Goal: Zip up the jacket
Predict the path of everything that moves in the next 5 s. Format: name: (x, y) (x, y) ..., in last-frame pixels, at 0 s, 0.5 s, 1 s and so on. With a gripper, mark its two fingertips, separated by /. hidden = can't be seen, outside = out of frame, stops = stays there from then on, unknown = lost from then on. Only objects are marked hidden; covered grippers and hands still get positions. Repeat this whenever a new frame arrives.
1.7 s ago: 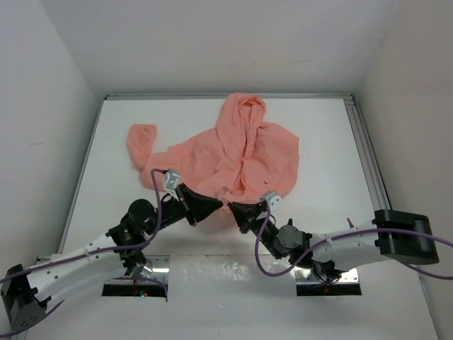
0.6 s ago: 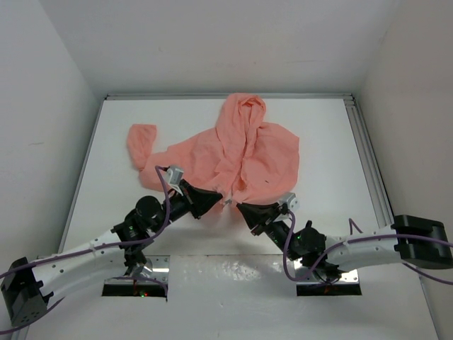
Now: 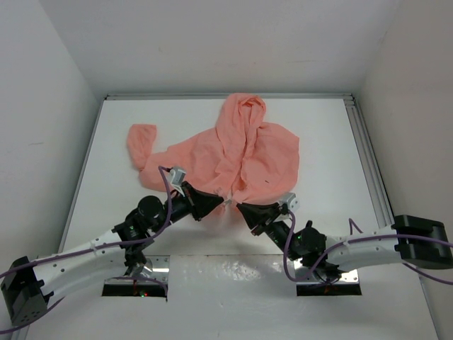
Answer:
robot's left gripper: (222, 196)/(222, 196) (222, 198)/(222, 198) (227, 206)/(227, 206) (224, 204)/(224, 204) (223, 204)/(223, 204) (223, 203)/(223, 203) (226, 204)/(226, 204) (223, 202)/(223, 202) (218, 196)/(218, 196) (226, 194)/(226, 194) (229, 208)/(229, 208)

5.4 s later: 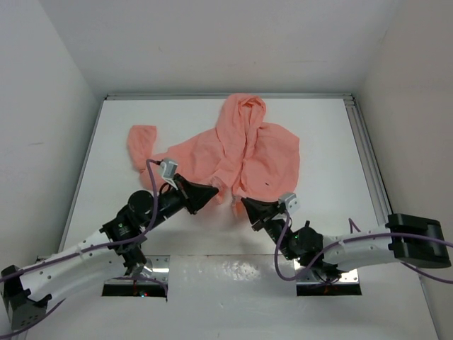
robot's left gripper: (218, 188)/(218, 188) (224, 191)/(224, 191) (226, 197)/(226, 197) (226, 198)/(226, 198) (228, 200)/(228, 200) (228, 200)/(228, 200) (226, 200)/(226, 200) (223, 197)/(223, 197) (223, 198)/(223, 198) (227, 204)/(227, 204) (226, 209)/(226, 209)
robot's right gripper: (245, 197)/(245, 197) (243, 200)/(243, 200) (243, 200)/(243, 200) (243, 200)/(243, 200) (243, 200)/(243, 200) (244, 199)/(244, 199) (240, 199)/(240, 199) (237, 195)/(237, 195) (236, 195)/(236, 195) (235, 195)/(235, 195) (231, 199)/(231, 199)

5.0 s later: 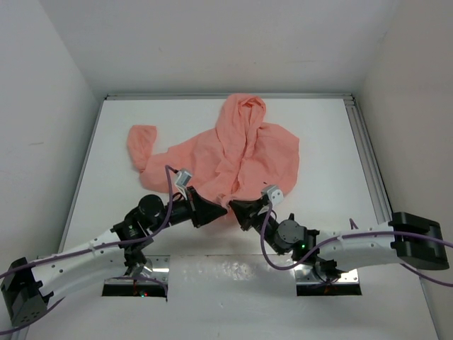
robot's left gripper: (226, 209)/(226, 209) (225, 214)/(225, 214) (227, 209)/(227, 209) (225, 209)/(225, 209) (226, 216)/(226, 216) (224, 233)/(224, 233) (226, 237)/(226, 237) (226, 235)/(226, 235) (226, 235)/(226, 235) (225, 230)/(225, 230) (221, 231)/(221, 231)
robot's right gripper: (231, 199)/(231, 199) (231, 201)/(231, 201) (227, 195)/(227, 195) (224, 191)/(224, 191) (231, 198)/(231, 198) (234, 213)/(246, 207) (232, 242)/(237, 237) (230, 242)/(237, 236) (230, 236)/(230, 236) (229, 234)/(229, 234) (225, 228)/(225, 228)

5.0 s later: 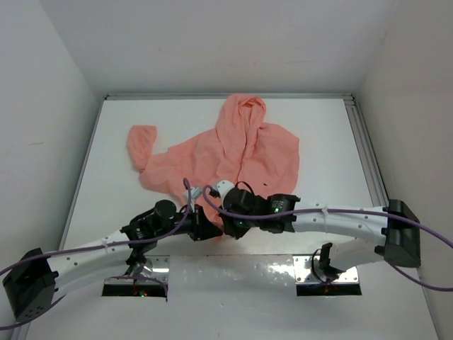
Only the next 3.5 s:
salmon pink hooded jacket: (224, 166) (224, 166) (224, 166) (224, 165) (224, 166) (221, 159) (234, 146) (235, 144)
robot's left gripper: (221, 232)/(221, 232) (221, 231)/(221, 231) (220, 236)/(220, 236) (221, 234)/(221, 234) (218, 237)/(218, 237) (204, 212)/(204, 212) (193, 204)/(193, 204) (198, 182)/(213, 186)
robot's right gripper: (225, 229)/(225, 229) (223, 236)/(223, 236) (225, 239)/(225, 239) (216, 216)/(216, 216) (224, 178)/(224, 178) (265, 93)/(265, 93) (283, 82)/(284, 82) (265, 118)/(288, 120)

